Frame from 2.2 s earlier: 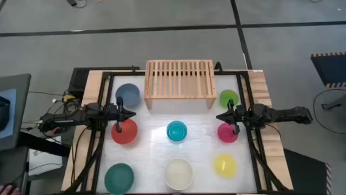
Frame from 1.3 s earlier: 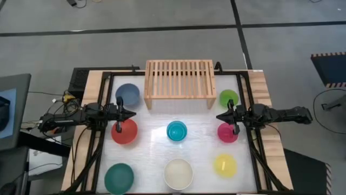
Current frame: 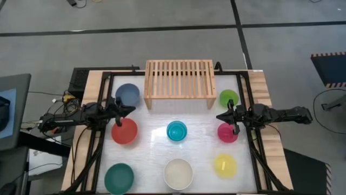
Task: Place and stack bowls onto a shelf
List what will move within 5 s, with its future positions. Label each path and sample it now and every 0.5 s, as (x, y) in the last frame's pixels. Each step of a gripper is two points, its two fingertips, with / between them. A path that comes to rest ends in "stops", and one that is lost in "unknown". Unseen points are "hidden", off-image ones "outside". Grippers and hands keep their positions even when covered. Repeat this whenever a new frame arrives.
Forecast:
blue bowl: (128, 95) (128, 95) (128, 95) (128, 95) (128, 95) (127, 95) (127, 95) (128, 87) (142, 74) (157, 72) (165, 73)
robot's left gripper: (136, 108)/(136, 108) (129, 95)/(129, 95) (140, 88)/(140, 88) (126, 83)/(131, 83) (116, 83)/(123, 83) (114, 90)/(120, 91) (115, 94)/(117, 94) (113, 89)/(114, 89) (129, 61)/(129, 61) (148, 67)/(148, 67) (153, 64)/(155, 65)
robot's right gripper: (216, 117)/(216, 116) (218, 109)/(218, 109) (218, 102)/(218, 101) (217, 99)/(217, 98) (214, 95)/(214, 94) (213, 95)/(213, 94) (212, 96)/(213, 96) (212, 97)/(212, 97) (213, 90)/(214, 89) (208, 93)/(209, 92) (200, 98)/(203, 95)

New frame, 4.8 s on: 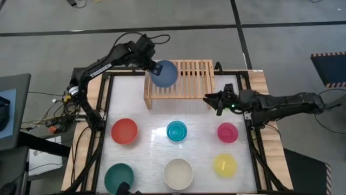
red bowl: (124, 131) (124, 131) (124, 131) (124, 131) (124, 131) (124, 130) (124, 128) (124, 127) (124, 126) (125, 126) (129, 121)
robot's left gripper: (154, 67)/(155, 67) (143, 59)/(148, 61) (133, 78)/(139, 81) (130, 99)/(134, 104) (127, 112)/(131, 116) (119, 117)/(124, 120) (119, 112)/(123, 116) (122, 113)/(125, 117) (120, 119)/(123, 123) (122, 122)/(122, 122) (124, 119)/(124, 119)
robot's right gripper: (203, 98)/(205, 95) (197, 99)/(200, 95) (190, 113)/(192, 107) (185, 110)/(187, 105) (185, 119)/(188, 116) (183, 123)/(187, 120) (184, 121)/(187, 118) (184, 121)/(187, 118) (184, 120)/(187, 117) stops

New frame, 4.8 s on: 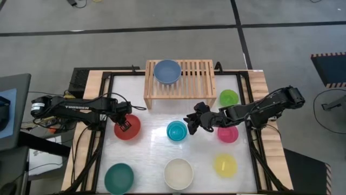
red bowl: (127, 127) (133, 113) (142, 93) (156, 71) (165, 64) (166, 68) (167, 69) stops
robot's left gripper: (122, 122)/(122, 122) (127, 109)/(127, 109) (137, 82)/(137, 82) (149, 59)/(149, 59) (159, 59)/(159, 59) (158, 61)/(161, 62) (151, 52)/(157, 55) (152, 60)/(156, 63) (154, 49)/(158, 52) (153, 58)/(157, 61) (150, 53)/(154, 57)
robot's right gripper: (184, 119)/(187, 116) (190, 111)/(192, 109) (198, 100)/(200, 98) (199, 102)/(201, 100) (203, 106)/(205, 104) (203, 106)/(207, 103) (207, 103)/(211, 99) stops

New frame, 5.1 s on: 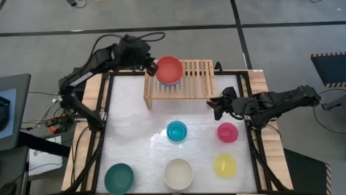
dark green bowl: (119, 179) (119, 179) (119, 179) (119, 179) (124, 168) (151, 114) (168, 70) (169, 65) stops
robot's left gripper: (151, 54)/(155, 57) (146, 77)/(146, 77) (130, 136)/(130, 137) (121, 159)/(120, 165) (124, 164)/(124, 164) (151, 115)/(151, 115) (161, 54)/(161, 54) (161, 57)/(162, 57) (152, 61)/(155, 65) (151, 48)/(155, 52) (139, 45)/(143, 49)
robot's right gripper: (207, 102)/(210, 99) (209, 100)/(209, 100) (197, 107)/(197, 107) (194, 111)/(196, 109) (195, 109)/(197, 107) (204, 102)/(205, 100) (214, 104)/(216, 102) (221, 102)/(224, 100) (225, 107)/(230, 103) (223, 106)/(228, 103) (223, 107)/(224, 106)

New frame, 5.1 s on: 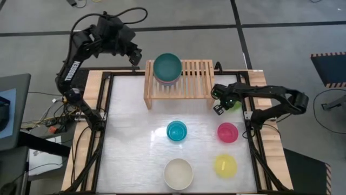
white bowl: (178, 174) (178, 174) (178, 174) (178, 174) (178, 174) (178, 174) (178, 174) (178, 174) (178, 174) (178, 171) (176, 167)
translucent lime green bowl: (232, 101) (227, 86) (209, 75) (206, 76) stops
robot's left gripper: (138, 46)/(141, 49) (136, 53)/(138, 57) (138, 59)/(140, 62) (139, 61)/(141, 64) (138, 63)/(140, 67) (144, 71)/(146, 75) (161, 101)/(162, 106) (168, 144)/(167, 148) (178, 154)/(178, 158) (174, 156)/(173, 160) (174, 154)/(174, 154)
robot's right gripper: (225, 107)/(225, 107) (223, 86)/(224, 86) (201, 83)/(201, 83) (200, 85)/(203, 80) (208, 93)/(212, 88) (214, 112)/(219, 108) (213, 128)/(218, 124) (208, 129)/(213, 125) (211, 129)/(216, 125) (213, 130)/(217, 125) (218, 129)/(221, 124)

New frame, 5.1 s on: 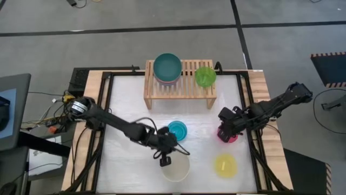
white bowl: (175, 166) (173, 94) (169, 64) stops
translucent pink bowl: (228, 133) (228, 133) (228, 133) (228, 133) (228, 133) (228, 133) (220, 107) (212, 82) (207, 73) (206, 75) (206, 76)
robot's left gripper: (176, 150)/(176, 150) (168, 71)/(168, 71) (156, 49)/(156, 49) (161, 53)/(162, 54) (157, 52)/(160, 55) (150, 43)/(153, 47) (139, 45)/(143, 49) (142, 45)/(145, 50) (141, 49)/(145, 54) (142, 53)/(145, 58) (157, 80)/(160, 86)
robot's right gripper: (219, 128)/(222, 123) (222, 121)/(225, 117) (221, 115)/(225, 112) (222, 115)/(225, 111) (225, 124)/(230, 119) (228, 125)/(233, 121) (228, 123)/(228, 123) (217, 78)/(217, 78) (213, 68)/(215, 67) (217, 76)/(223, 73) (214, 121)/(218, 116)

